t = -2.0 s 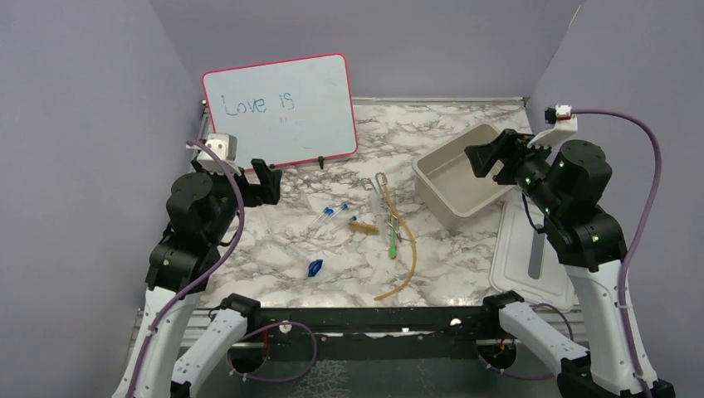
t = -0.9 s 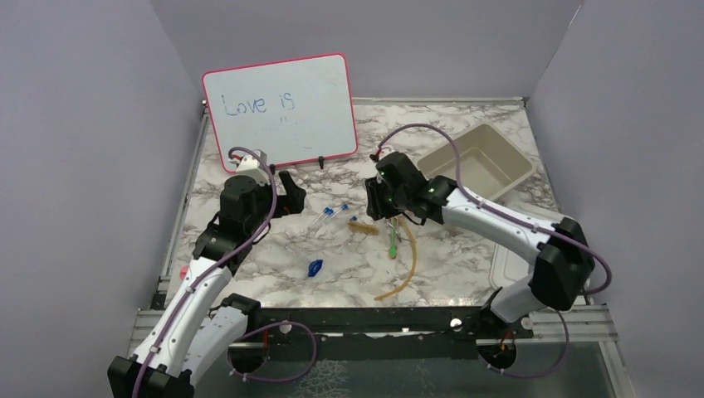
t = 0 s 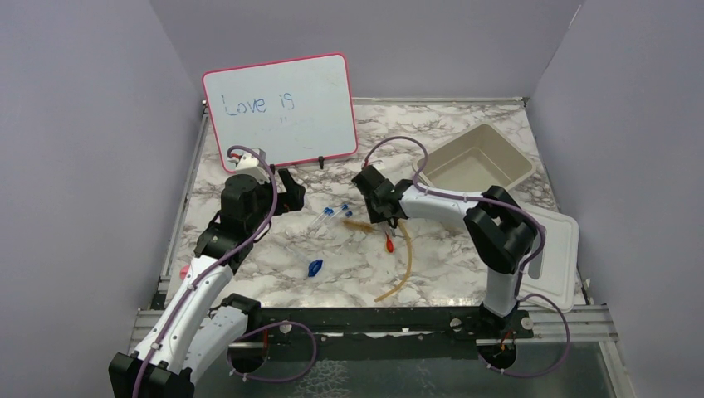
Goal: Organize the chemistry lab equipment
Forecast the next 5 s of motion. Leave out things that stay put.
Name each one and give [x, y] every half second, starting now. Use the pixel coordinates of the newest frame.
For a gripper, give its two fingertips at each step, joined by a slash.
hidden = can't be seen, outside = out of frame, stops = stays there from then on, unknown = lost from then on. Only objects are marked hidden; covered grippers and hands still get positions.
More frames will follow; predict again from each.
clear plastic pipette: [383, 218] hidden hidden hidden hidden [452, 126] hidden hidden hidden hidden hidden
robot's right gripper: [375, 216]/[382, 214] [375, 207]/[380, 206] [368, 211]/[378, 207] [364, 213]/[372, 209] [362, 201]/[365, 199] [426, 139]/[432, 141] [462, 159]/[466, 163] [446, 164]/[451, 169] [443, 158]/[453, 167] [445, 134]/[458, 140] [367, 180]/[379, 177]

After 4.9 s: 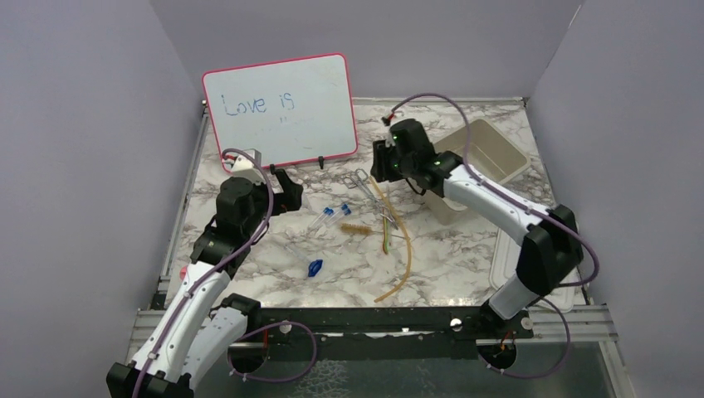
metal crucible tongs: [370, 196] [370, 196] [372, 196] [387, 169] [401, 142] [457, 140] [475, 160] [474, 173] [471, 178] stops
robot's right gripper: [372, 172]/[384, 170] [367, 201]/[378, 195] [368, 197]/[374, 194] [373, 196]/[373, 196] [379, 157]/[379, 157] [463, 127]/[463, 127] [477, 158]/[477, 158] [470, 181]/[471, 181] [467, 182]/[468, 182] [465, 174]/[473, 184] [457, 138]/[471, 147]

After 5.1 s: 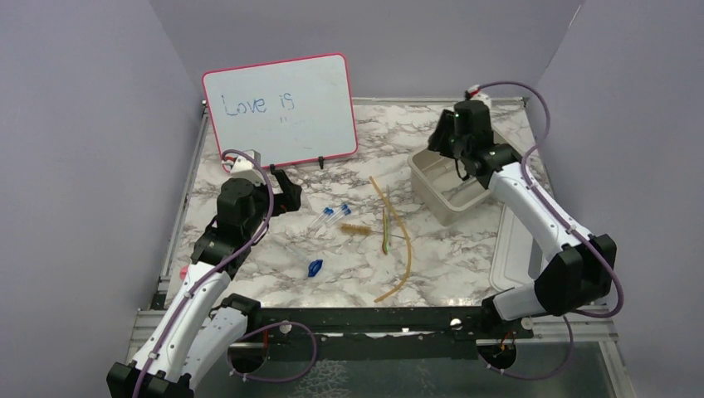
green and orange plastic spatula set: [386, 223] [386, 223] [386, 223] [384, 221] [381, 218] [394, 198] [455, 151] [461, 159] [456, 173] stops
robot's right gripper: [431, 139]/[446, 144] [380, 193]/[382, 193] [384, 221]/[387, 221] [381, 224]/[386, 224] [379, 220]/[379, 220] [378, 185]/[378, 185] [459, 137]/[459, 137] [467, 156]/[467, 156] [457, 161]/[459, 164] [459, 144]/[463, 149] [406, 157]/[416, 159]

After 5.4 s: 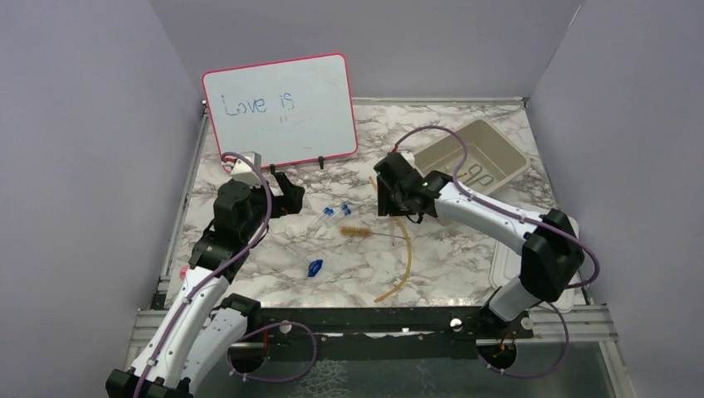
robot's right gripper: [382, 209]/[397, 209] [388, 220]/[397, 220] [387, 220]/[392, 220] [379, 209]/[381, 209] [372, 212]/[372, 212] [360, 200]/[360, 200] [409, 147]/[409, 147] [476, 141]/[476, 141] [468, 168]/[468, 168] [466, 174]/[466, 175] [466, 164]/[472, 171]

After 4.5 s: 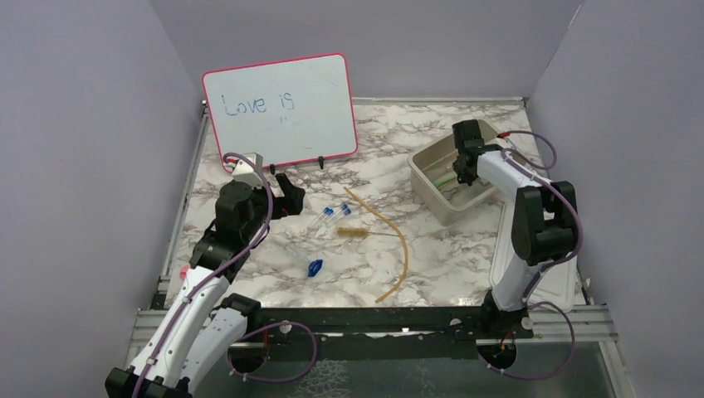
brown test tube brush: [366, 233] [366, 233] [366, 233] [366, 233] [366, 233] [365, 230] [361, 214] [374, 165] hidden hidden hidden
robot's left gripper: [273, 192]/[303, 189] [273, 192]/[303, 189] [273, 192]/[303, 189] [263, 192]/[294, 187] [259, 194]/[290, 188] [257, 195]/[289, 188] [257, 195]/[288, 187] [265, 192]/[296, 187] [271, 191]/[301, 188] stops
robot's right gripper: [466, 174]/[466, 175] [466, 165]/[472, 171] [436, 144]/[449, 147] [372, 201]/[385, 190] [370, 234]/[376, 222] [370, 234]/[372, 229] [367, 224]/[367, 224] [371, 170]/[371, 170] [453, 136]/[453, 136] [468, 162]/[468, 162] [462, 172]/[462, 172]

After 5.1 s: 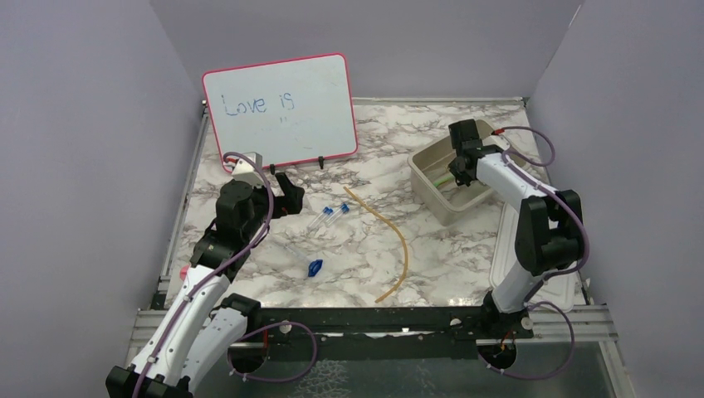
amber rubber tubing: [393, 240] [393, 240] [393, 240] [392, 240] [392, 240] [393, 231] [397, 197] [405, 165] [439, 118] [460, 139] [468, 170]
robot's right gripper: [461, 175]/[461, 175] [457, 160]/[469, 170] [415, 149]/[429, 151] [380, 204]/[394, 199] [389, 228]/[400, 224] [392, 223]/[392, 223] [397, 176]/[397, 176] [411, 137]/[411, 137] [458, 99]/[458, 99] [482, 116]/[482, 116] [476, 163]/[476, 163]

